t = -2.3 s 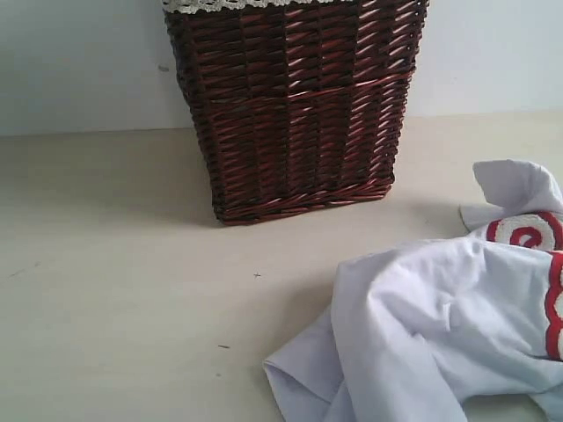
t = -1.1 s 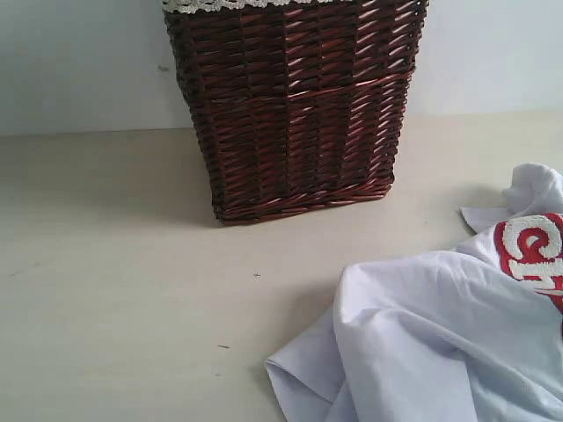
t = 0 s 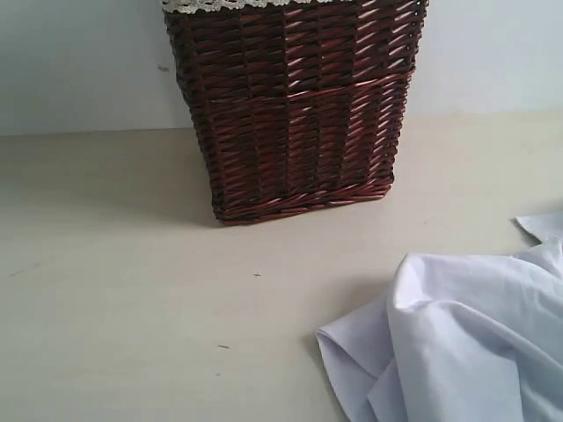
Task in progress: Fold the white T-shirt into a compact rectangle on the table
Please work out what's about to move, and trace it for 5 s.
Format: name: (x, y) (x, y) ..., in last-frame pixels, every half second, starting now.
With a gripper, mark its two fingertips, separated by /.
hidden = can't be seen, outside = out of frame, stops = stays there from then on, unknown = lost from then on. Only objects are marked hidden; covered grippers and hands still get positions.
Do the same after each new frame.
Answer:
white T-shirt with red lettering: (493, 336) (493, 336) (493, 336) (493, 336) (490, 332) (487, 326) (484, 321) (481, 316) stops
robot's right gripper: outside outside (559, 203)/(559, 203) (541, 221)/(542, 221) (500, 170)/(500, 170) (529, 180)/(529, 180) (497, 174)/(497, 174) (512, 124)/(512, 124) outside outside outside

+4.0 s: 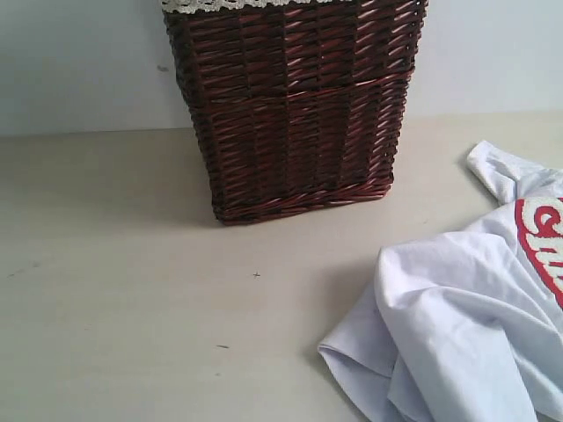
robot's left gripper: outside outside outside outside outside outside/(0, 103) (284, 258)/(284, 259) (325, 315)/(332, 352) (322, 328)/(333, 363) (335, 356)/(335, 357) (307, 217)/(307, 218)

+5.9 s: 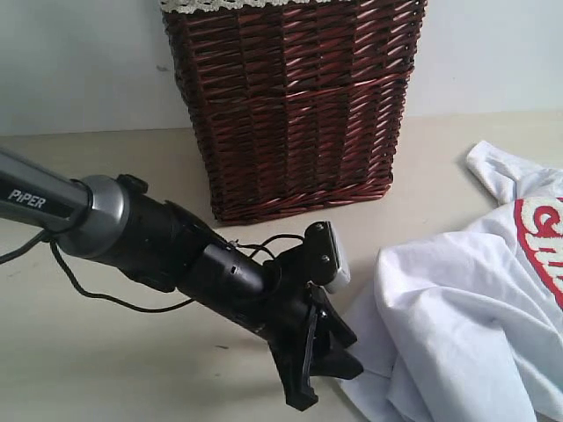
white T-shirt with red lettering: (481, 316) (480, 316) (471, 303) (464, 318) (453, 324) (453, 324) (453, 324) (451, 323) (434, 317) (409, 306) (407, 307)
robot's left gripper: (354, 340)/(361, 373) (343, 338)/(343, 340) (355, 215)/(356, 217) (297, 360)/(296, 362) (287, 244)/(294, 279) (249, 313)/(253, 339) (282, 332)/(284, 351) (282, 336)/(282, 337) (227, 242)/(227, 243) (190, 199)/(191, 200) (215, 259)/(214, 281)

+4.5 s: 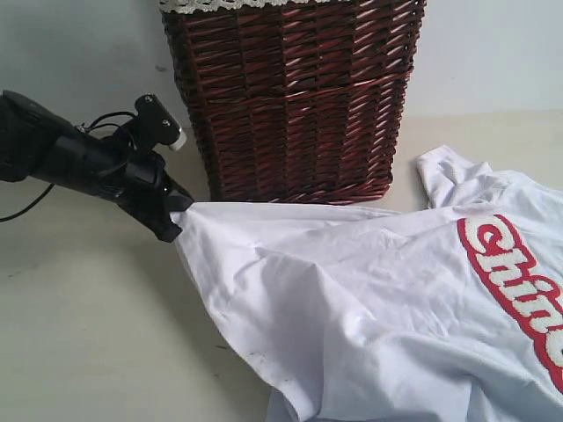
white T-shirt with red lettering: (409, 306) (407, 307) (405, 309) (401, 311) (394, 315) (394, 315) (393, 315) (390, 315) (375, 318) (343, 325) (343, 325)
robot's left gripper: (190, 199)/(191, 200) (215, 259)/(214, 281) (271, 403)/outside outside outside outside outside outside outside outside (236, 327)/(236, 328)

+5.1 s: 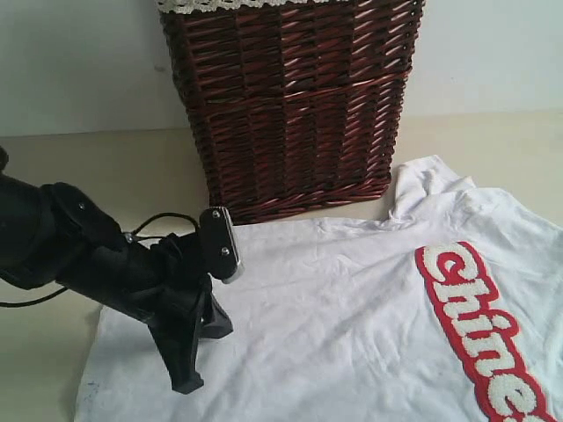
robot's left gripper: (231, 330)/(232, 330) (242, 346)/(242, 346) (12, 60)/(13, 60) (50, 231)/(51, 232) (84, 356)/(80, 382) (124, 363)/outside (130, 370)/outside stops
robot's right gripper: outside outside outside outside outside outside outside outside outside outside (545, 67)/(546, 66)

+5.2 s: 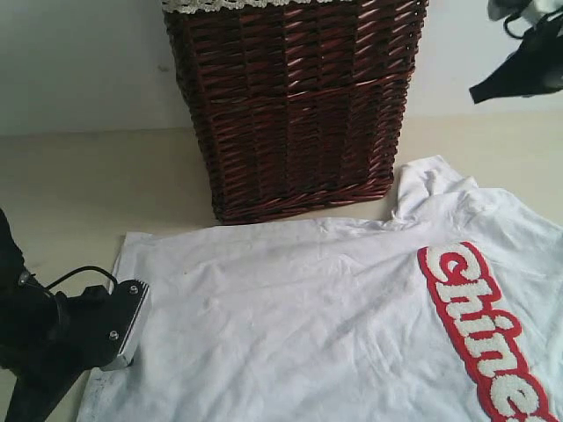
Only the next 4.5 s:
white T-shirt with red lettering: (343, 325) (343, 325) (343, 325) (343, 325) (343, 325) (347, 324) stops
robot's right gripper: (504, 81)/(504, 81) (430, 152)/(430, 152) (439, 177)/(439, 177) (477, 149)/(478, 149) (414, 155)/(416, 152) (467, 191)/(481, 179) (493, 164)/(494, 164) (484, 166)/(514, 149) (477, 176)/(479, 144) outside

